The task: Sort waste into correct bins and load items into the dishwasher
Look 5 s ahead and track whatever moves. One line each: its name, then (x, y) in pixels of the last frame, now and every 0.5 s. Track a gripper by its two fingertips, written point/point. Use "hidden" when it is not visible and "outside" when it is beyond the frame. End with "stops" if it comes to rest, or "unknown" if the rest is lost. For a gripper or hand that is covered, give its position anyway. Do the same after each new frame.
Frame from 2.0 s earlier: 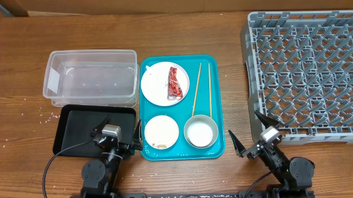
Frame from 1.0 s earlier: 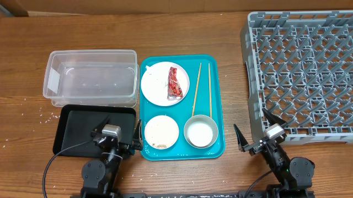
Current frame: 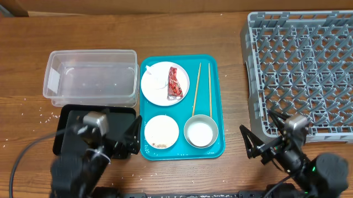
white cup: (200, 133) (200, 133) (200, 133) (196, 116) (190, 89) (188, 87) (192, 90) (195, 92) (199, 90) (226, 85) (282, 99)
robot's left gripper: (111, 111)/(140, 118) (151, 109)/(172, 112) (188, 128)/(194, 130) (185, 115)/(185, 115) (179, 89)/(179, 89) (179, 89)/(179, 89) (182, 91)/(182, 91) (184, 93)/(184, 93) (184, 93)/(184, 93) (177, 96)/(183, 93) (170, 98)/(182, 95)
robot's right gripper: (241, 126)/(267, 111) (236, 108)/(259, 101) (236, 102)/(259, 99) (237, 101)/(259, 99) (209, 102)/(218, 90) (197, 104)/(205, 88) (200, 102)/(208, 86) (188, 104)/(193, 87) (195, 101)/(198, 90) (231, 84)/(238, 81) (283, 102)/(299, 113)

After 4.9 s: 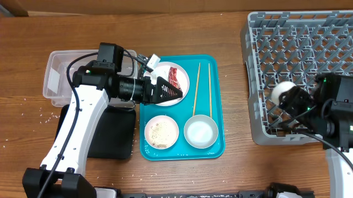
white cup: (283, 93) (278, 119) (274, 123) stops
small white rice bowl: (162, 132) (162, 132) (162, 132) (162, 132) (162, 132) (146, 129) (128, 125) (114, 122) (114, 118) (113, 115) (125, 114)
robot's left gripper: (171, 97)/(182, 95) (168, 100)/(181, 97) (161, 109)/(182, 107) (177, 121)/(195, 127) (169, 122)/(180, 122) (172, 130)/(172, 130) (153, 110)/(153, 110) (116, 114)/(116, 114) (112, 110)/(112, 110) (110, 109)/(110, 109) (129, 106)/(129, 106)
robot's right gripper: (282, 97)/(298, 108) (274, 113)/(295, 126) (259, 79)/(281, 93) (254, 80)/(273, 92) (253, 81)/(273, 93) stops

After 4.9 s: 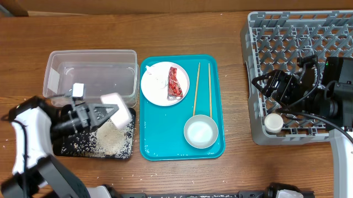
small white rice bowl: (117, 111) (156, 130) (162, 133) stops
crumpled white napkin: (157, 78) (157, 78) hidden hidden (159, 92) (160, 90) (158, 92) (157, 91) (128, 87) (108, 84) (106, 84)
red wrapper: (174, 84) (174, 84) (174, 84) (171, 84) (169, 86) (170, 84) (175, 87) (176, 89) (176, 89) (176, 89) (158, 83)
robot's left gripper: (119, 106)/(119, 106) (172, 131)/(172, 131) (157, 111)/(185, 110) (156, 82)/(172, 81) (161, 87)/(162, 87) (162, 79)/(162, 79) (160, 80)/(172, 80) (165, 90)/(165, 90) (119, 66)/(119, 66) (139, 69)/(160, 68) (176, 92)/(176, 92)

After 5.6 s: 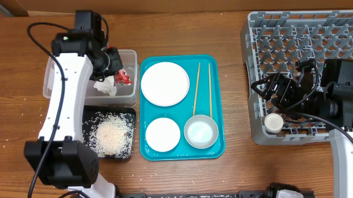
red wrapper: (120, 72) (127, 82) stops
robot's left gripper: (114, 71)/(114, 71) (106, 87)/(123, 82) (95, 110)/(130, 109) (97, 114)/(132, 112) (96, 84)/(133, 96) (101, 115)/(134, 123) (107, 114)/(137, 121) (103, 114)/(133, 119) stops
robot's right gripper: (252, 86)/(271, 100) (254, 87)/(275, 100) (262, 84)/(286, 96) (262, 84)/(286, 96) (262, 84)/(286, 96) (262, 84)/(286, 96) (262, 84)/(286, 96) (262, 84)/(286, 96) (250, 73)/(272, 82) (193, 88)/(208, 88) (197, 99)/(203, 99)

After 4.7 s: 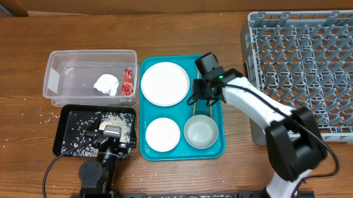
wooden chopstick: (196, 89) (201, 87) (204, 86) hidden hidden hidden hidden hidden hidden hidden hidden
wooden chopstick: (210, 91) (210, 91) (210, 91) (210, 91) (210, 91) (210, 91) (211, 93) (259, 63) (261, 73) hidden hidden
robot's right gripper: (194, 93)/(206, 93) (202, 100)/(203, 100) (230, 71)/(230, 71) (269, 66)/(269, 66) (216, 78)/(225, 75) (207, 89)/(215, 89) (211, 91)/(211, 91) (271, 50)/(271, 50) (244, 69)/(257, 66) (210, 78)/(235, 75) (206, 91)/(232, 88)

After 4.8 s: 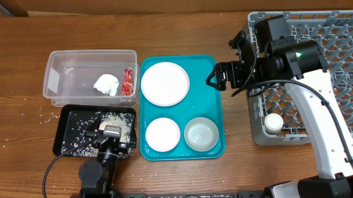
pale grey bowl: (201, 134) (201, 134) (201, 134) (201, 134) (214, 112) (273, 65) (296, 67) (291, 72) (288, 68) (290, 67) (281, 75)
robot's right gripper: (208, 83)/(232, 82) (206, 112)/(229, 111) (215, 133)/(225, 133) (216, 132)/(220, 132) (228, 121)/(228, 121) (292, 66)/(292, 66) (312, 75)/(313, 75) (303, 83)/(303, 83) (301, 75)/(301, 75) (303, 73)/(303, 73) (285, 88)/(290, 87)

